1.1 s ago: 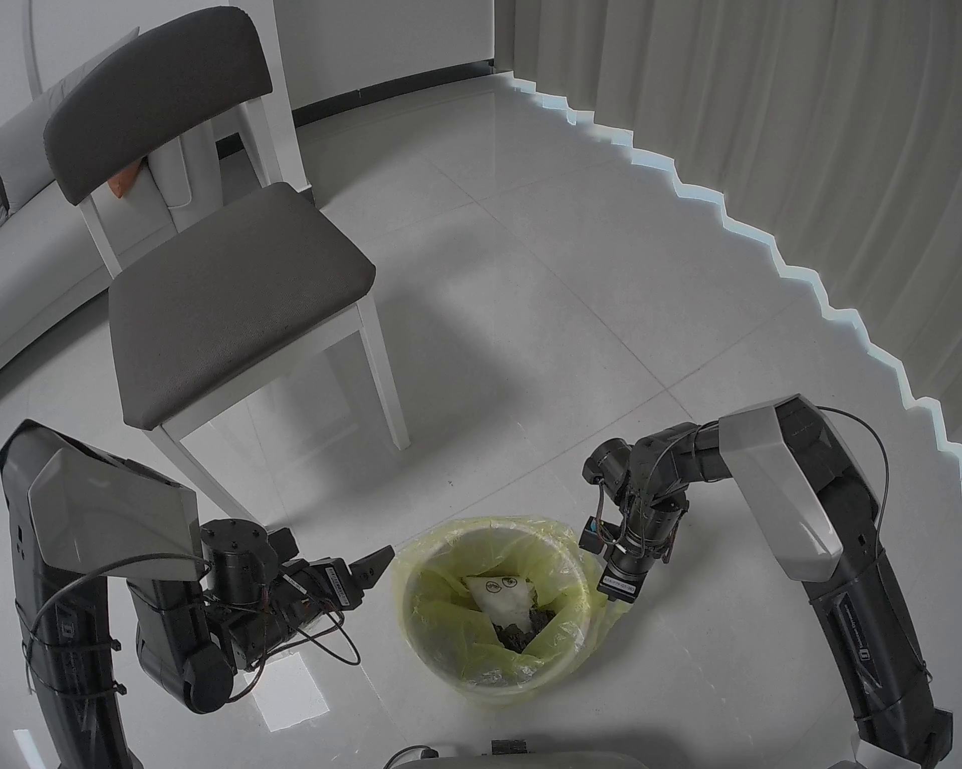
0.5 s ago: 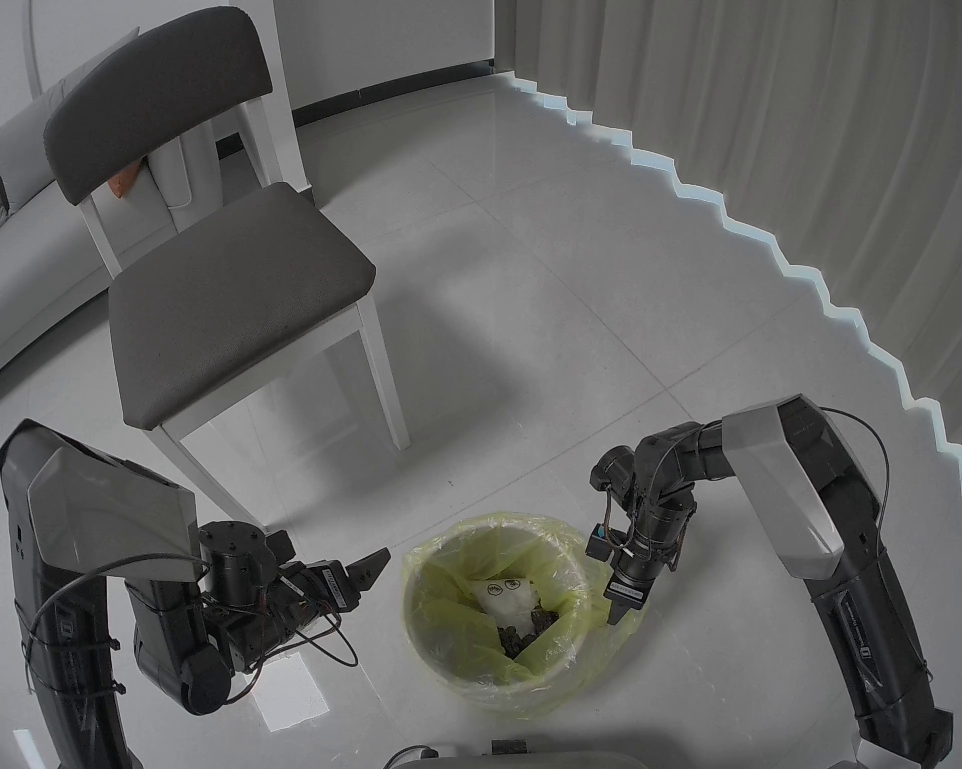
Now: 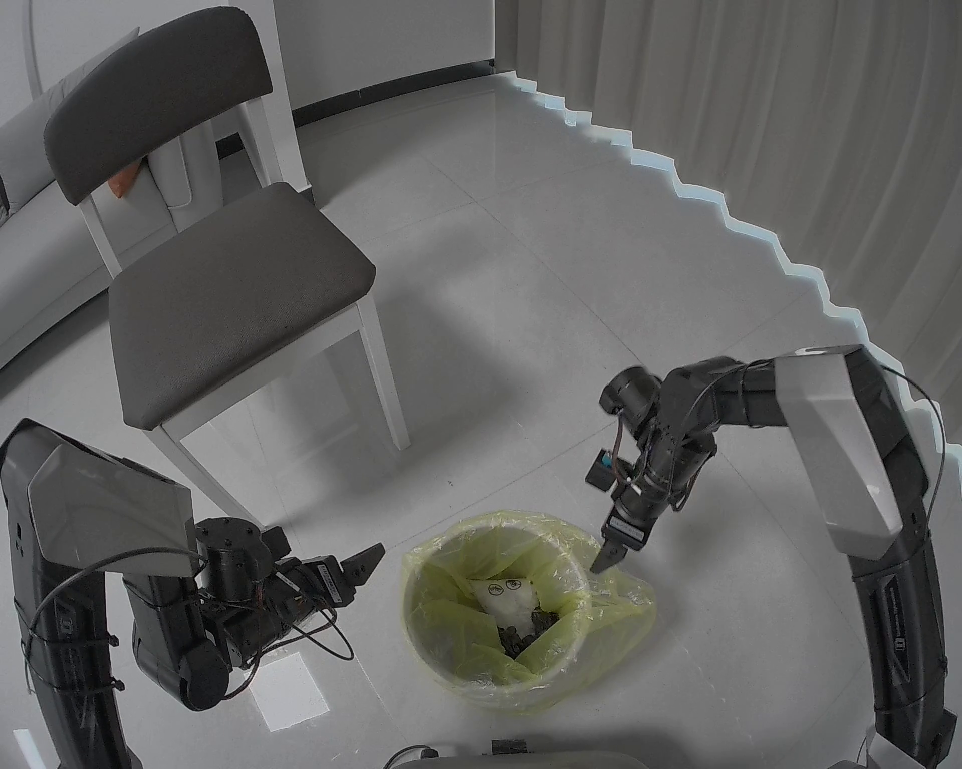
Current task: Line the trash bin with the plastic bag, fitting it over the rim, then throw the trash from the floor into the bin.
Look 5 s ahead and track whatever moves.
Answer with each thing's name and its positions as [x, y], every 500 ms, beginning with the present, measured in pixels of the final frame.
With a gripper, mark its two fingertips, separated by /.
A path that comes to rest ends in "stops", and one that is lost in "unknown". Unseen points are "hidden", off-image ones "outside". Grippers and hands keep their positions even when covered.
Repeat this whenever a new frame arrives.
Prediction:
robot's left gripper: [324, 564]/[383, 554] [321, 566]/[380, 556] [319, 565]/[378, 555] [322, 563]/[380, 553] [348, 558]/[402, 551] [360, 566]/[411, 562] [364, 565]/[418, 570] [340, 547]/[394, 552] [308, 543]/[361, 541] [255, 454]/[311, 450] [148, 450]/[200, 445]
robot's right gripper: [597, 570]/[624, 517] [593, 554]/[624, 501] [581, 569]/[612, 520] [583, 568]/[615, 520] [620, 528]/[653, 471] [652, 518]/[687, 454] [663, 521]/[696, 453] [666, 540]/[699, 471] [634, 552]/[667, 489] [659, 440]/[716, 393] [850, 375]/[908, 349]

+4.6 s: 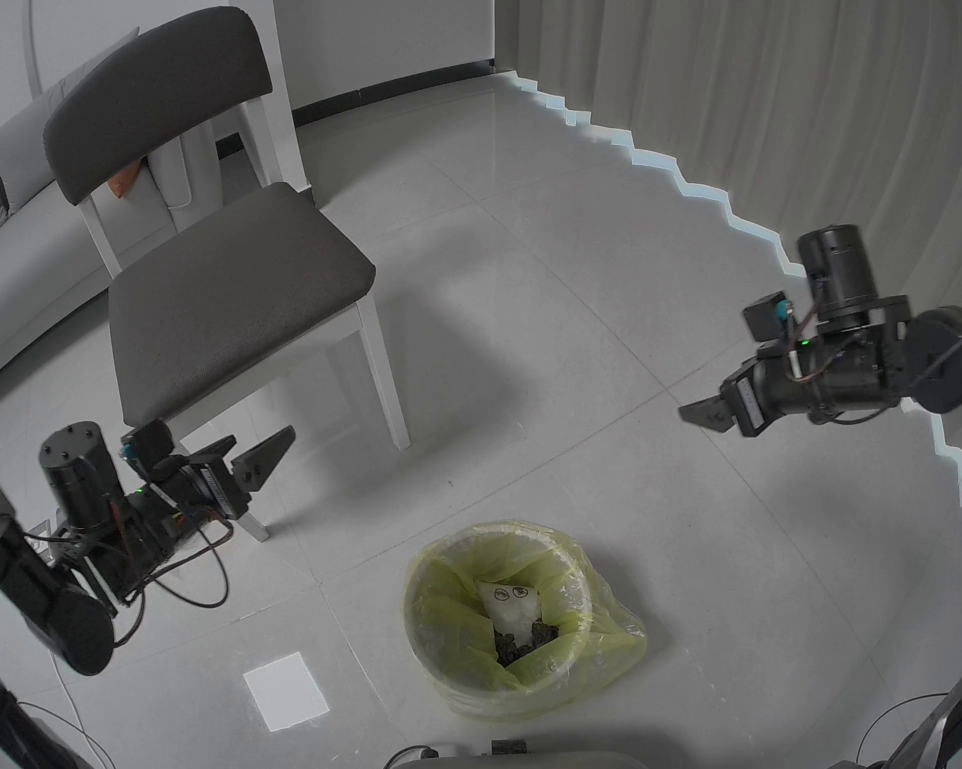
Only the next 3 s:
robot's left gripper: [237, 445]/[294, 441] [127, 458]/[177, 455] [37, 560]/[72, 596] [37, 620]/[93, 655] [51, 644]/[121, 681] stops
robot's right gripper: [684, 411]/[746, 369] [893, 387]/[946, 363] outside [952, 615]/outside [911, 643]/[960, 603] [919, 633]/outside [910, 641]/[961, 610]

